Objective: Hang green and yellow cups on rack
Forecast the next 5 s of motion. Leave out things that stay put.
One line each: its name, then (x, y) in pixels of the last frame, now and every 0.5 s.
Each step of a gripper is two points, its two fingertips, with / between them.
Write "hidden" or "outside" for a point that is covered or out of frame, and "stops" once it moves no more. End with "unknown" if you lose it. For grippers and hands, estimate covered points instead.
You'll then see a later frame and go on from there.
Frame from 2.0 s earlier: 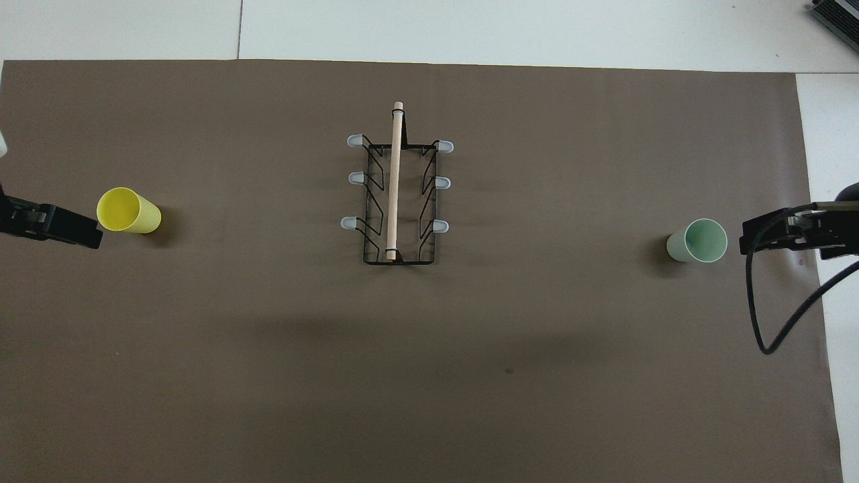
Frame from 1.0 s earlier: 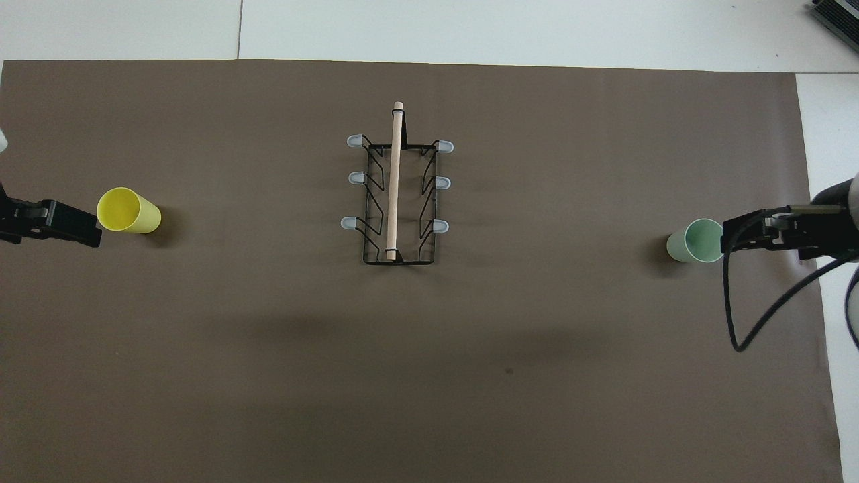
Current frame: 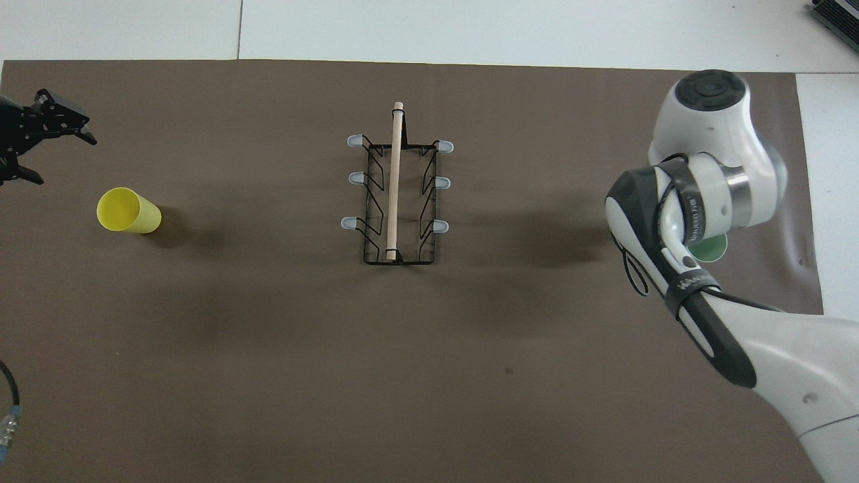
yellow cup: (129, 211) (129, 211) (129, 211) (129, 211) (131, 210) (137, 215) (143, 210) (140, 202) (158, 201) (224, 195) (280, 185)
pale green cup: (698, 241) (698, 241) (698, 241) (699, 241) (703, 240) (683, 233) hidden (595, 201) (554, 184) (536, 184) (522, 191)
robot's left gripper: (86, 140)/(37, 177) (70, 140)/(43, 185) (81, 171)/(78, 216) (108, 203)/(116, 245) (133, 201)/(144, 244) (147, 198)/(157, 239) (160, 192)/(164, 224) (151, 175)/(146, 209) (166, 173)/(146, 206) (225, 162)/(197, 192) (267, 141)/(242, 173)
robot's right gripper: (680, 210)/(636, 235) (661, 207)/(651, 252) (680, 215)/(685, 261) (687, 217)/(697, 262) (696, 222)/(704, 255) (677, 212)/(674, 247) (656, 211)/(642, 246) (622, 195)/(600, 228) (561, 173)/(535, 200) (532, 172)/(511, 200) (520, 173)/(499, 205)

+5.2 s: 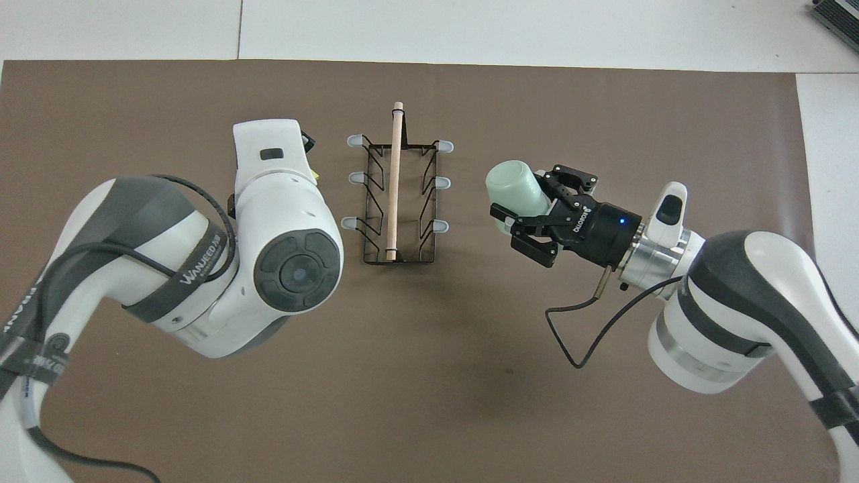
yellow cup: (295, 181) (294, 186) (321, 204) (347, 222) hidden (358, 231) stops
pale green cup: (517, 195) (478, 204) (454, 211) (444, 214) (439, 218) (438, 221) (438, 223) stops
robot's left gripper: (278, 141)/(253, 173) (304, 153)/(276, 182) (331, 183)/(304, 211) (346, 187)/(309, 225) (339, 180)/(295, 218) (303, 173)/(248, 200) (266, 183)/(203, 194) (211, 193)/(143, 196) (147, 199)/(80, 193) (101, 201)/(33, 190) (136, 218)/(68, 200)
robot's right gripper: (513, 176)/(492, 208) (467, 189)/(444, 221) (449, 194)/(427, 224) (442, 197)/(422, 228) (436, 198)/(417, 229) (436, 202)/(416, 233) (444, 202)/(418, 242) (453, 187)/(423, 229) (502, 171)/(471, 220) (590, 165)/(571, 217) (659, 163)/(649, 217)

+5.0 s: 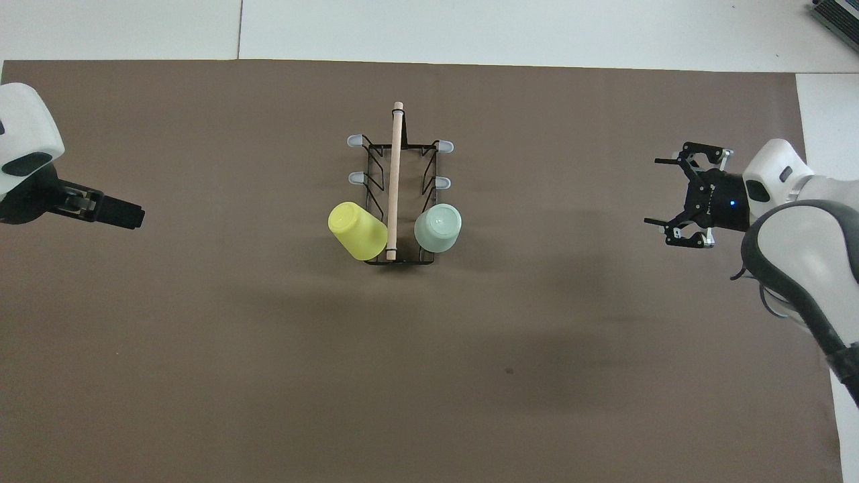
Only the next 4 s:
robot's left gripper: (135, 217)/(68, 199) (133, 228)/(66, 210) (128, 227)/(61, 211) (126, 233)/(59, 216) (128, 238)/(60, 220) (101, 239)/(27, 219) (92, 242)/(17, 224) stops
robot's right gripper: (657, 163)/(648, 217) (703, 154)/(682, 206) (683, 169)/(645, 212) (725, 193)/(665, 217) (811, 234)/(741, 239) (823, 254)/(751, 257) (822, 258)/(751, 253) (826, 255)/(753, 251) (827, 250)/(754, 247)

